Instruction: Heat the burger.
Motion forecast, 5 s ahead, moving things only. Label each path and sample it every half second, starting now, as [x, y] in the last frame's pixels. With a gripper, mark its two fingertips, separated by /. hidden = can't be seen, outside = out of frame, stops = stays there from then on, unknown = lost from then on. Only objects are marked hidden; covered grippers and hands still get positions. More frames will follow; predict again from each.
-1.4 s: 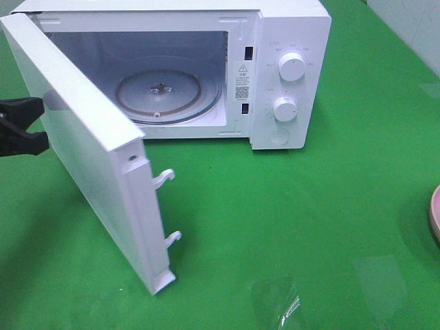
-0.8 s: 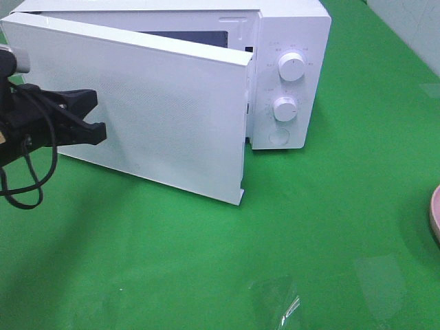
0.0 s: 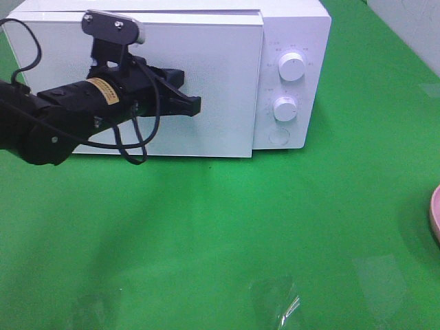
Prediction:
black robot gripper: [200, 106]/[184, 77] [247, 110]/[228, 84] [253, 117]/[230, 97] [242, 150]/[205, 128] [188, 215]/[121, 185] [101, 166]/[18, 157] outside outside outside outside outside

